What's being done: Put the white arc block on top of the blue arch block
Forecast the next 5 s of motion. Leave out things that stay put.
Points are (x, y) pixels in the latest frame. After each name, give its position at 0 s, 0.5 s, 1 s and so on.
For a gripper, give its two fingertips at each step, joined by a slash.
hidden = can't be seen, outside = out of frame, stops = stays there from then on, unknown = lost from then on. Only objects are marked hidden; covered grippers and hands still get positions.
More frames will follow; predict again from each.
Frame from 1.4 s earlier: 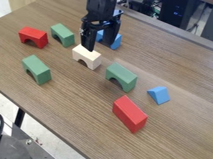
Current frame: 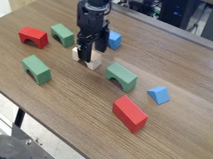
white arch block: (87, 57) (89, 51) (90, 45) (96, 33) (103, 16) (93, 14) (101, 22) (108, 28) stops
black robot gripper: (85, 60)/(101, 50) (85, 56)/(100, 47) (85, 52)/(98, 43) (90, 40)/(102, 32) (99, 23)/(109, 16) (89, 22)/(97, 14) (98, 30)/(106, 22) (105, 36)/(113, 28) stops

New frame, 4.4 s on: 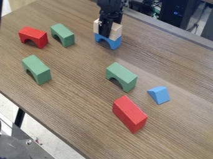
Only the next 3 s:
black robot gripper: (104, 37)/(112, 29) (106, 36)/(114, 28) (106, 36)/(115, 28) (101, 36)/(116, 25) (86, 28)/(104, 18) (70, 21)/(93, 11) (54, 14)/(81, 4)

